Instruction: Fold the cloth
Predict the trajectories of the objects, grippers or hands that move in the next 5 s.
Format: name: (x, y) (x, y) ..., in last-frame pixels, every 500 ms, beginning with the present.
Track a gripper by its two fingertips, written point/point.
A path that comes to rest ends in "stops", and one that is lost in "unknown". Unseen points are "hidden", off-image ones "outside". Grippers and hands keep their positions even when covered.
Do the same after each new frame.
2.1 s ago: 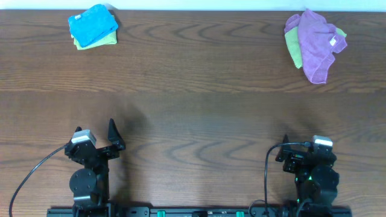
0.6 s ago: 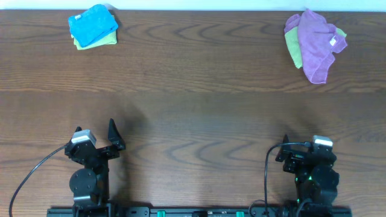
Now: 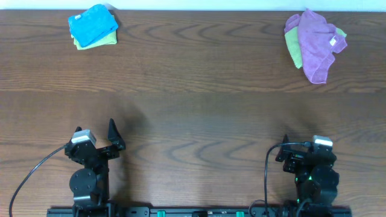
purple cloth: (318, 46) (318, 46) (318, 46) (318, 46) (318, 46) (318, 46) (318, 46) (318, 45) (318, 44) (309, 44) (264, 49)
robot's right gripper: (286, 137)/(318, 143) (305, 113)/(342, 121) (326, 73)/(355, 87) (312, 51)/(334, 64) (308, 70)/(330, 85) (313, 76)/(330, 90) (306, 69)/(319, 79) (309, 70)/(320, 79) (311, 74)/(312, 75) (311, 55)/(311, 55) (300, 17)/(300, 17)

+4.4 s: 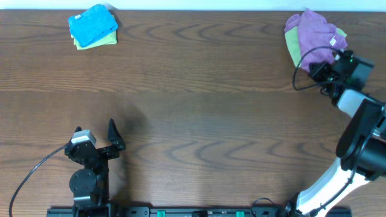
purple cloth: (318, 43) (273, 48) (227, 53) (201, 61) (189, 70) (195, 93) (205, 108) (213, 107) (214, 107) (214, 107) (211, 109)
robot's right gripper: (310, 62)/(310, 62) (304, 25)/(304, 25) (251, 4)/(251, 4) (215, 21)/(215, 21) (175, 38)/(175, 38) (176, 61)/(176, 61) (225, 59)/(257, 50) (223, 79)/(224, 79) (206, 95)/(206, 95) (250, 109)/(250, 109) (254, 106)/(254, 106)

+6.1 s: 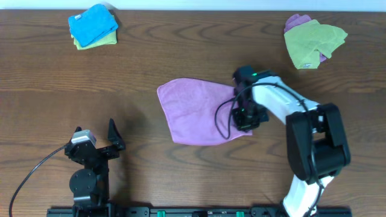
robot's left gripper: (83, 127)/(113, 121) (83, 127)/(113, 121) (83, 127)/(113, 121) (83, 127)/(113, 121) (83, 127)/(113, 121) (102, 125)/(122, 120) (116, 124)/(132, 122) (137, 113)/(157, 111) (158, 82)/(181, 82) (163, 89)/(174, 90) (162, 93)/(174, 93)
robot's right gripper: (244, 132)/(244, 132) (244, 144)/(244, 144) (231, 112)/(241, 109) (230, 91)/(254, 85) (238, 120)/(265, 111) (236, 144)/(263, 132) (232, 142)/(261, 129) (228, 128)/(256, 116) (254, 124)/(274, 120) (260, 136)/(277, 135) (258, 136)/(274, 137)

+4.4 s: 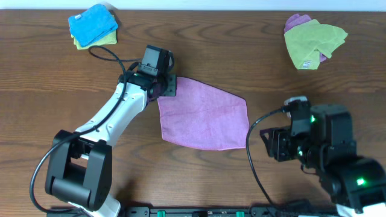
purple cloth: (201, 115) (201, 115) (201, 115) (201, 115) (201, 115) (201, 115) (201, 115) (195, 108) (188, 103) stops
robot's left gripper: (165, 85)/(176, 86) (160, 94)/(174, 95) (172, 88)/(173, 88) (168, 83)/(168, 83) (165, 81)/(166, 81) (165, 83)/(165, 83) (167, 84)/(167, 84) (163, 72)/(163, 72) (155, 70)/(156, 70) (156, 71)/(156, 71) (152, 74)/(152, 74)
robot's right gripper: (261, 134)/(279, 132) (258, 137)/(274, 137) (258, 136)/(274, 136) (256, 133)/(271, 133) (256, 132)/(271, 132) (256, 131)/(271, 132) (256, 131)/(270, 132) (255, 133)/(270, 134) (235, 117)/(251, 118) (220, 108)/(233, 108) (225, 114)/(225, 114)

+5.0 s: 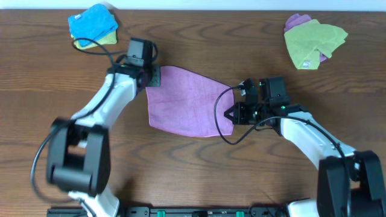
purple cloth: (188, 103) (188, 103) (188, 103) (188, 103) (188, 103) (188, 103) (189, 103) (191, 103) (193, 104) (195, 105) (195, 107)
robot's left gripper: (152, 74)/(152, 74) (141, 91)/(142, 91) (148, 115)/(149, 115) (141, 125)/(150, 123) (143, 117)/(153, 114) (147, 114)/(156, 110) (161, 117)/(170, 114) (165, 117)/(174, 114) (174, 106)/(178, 103) (176, 116)/(179, 112) (173, 136)/(177, 133)
robot's right gripper: (225, 114)/(225, 114) (236, 117)/(236, 117) (234, 125)/(245, 123) (233, 122)/(246, 119) (226, 114)/(226, 114) (214, 113)/(214, 113) (215, 118)/(215, 118) (226, 116)/(226, 116) stops

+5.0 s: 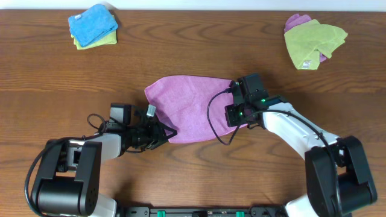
purple cloth: (195, 107) (194, 107) (193, 103) (188, 100) (185, 99) (183, 98) (182, 99) (181, 100) stops
robot's left gripper: (173, 136)/(177, 133) (171, 126)/(172, 125) (166, 112)/(166, 112) (157, 106)/(157, 106) (156, 94)/(156, 94) (149, 92)/(149, 92) (147, 101)/(148, 101) (149, 110)/(157, 106) (150, 117)/(158, 114) (140, 124)/(149, 121) (139, 121)/(153, 117)
robot's right gripper: (229, 116)/(229, 116) (230, 120)/(230, 120) (231, 121)/(231, 121) (223, 127)/(223, 127) (207, 135)/(207, 135) (218, 126)/(218, 126) (221, 123)/(226, 122) (231, 112)/(241, 112) (228, 115)/(237, 114) (229, 117)/(237, 116) (225, 118)/(228, 118)

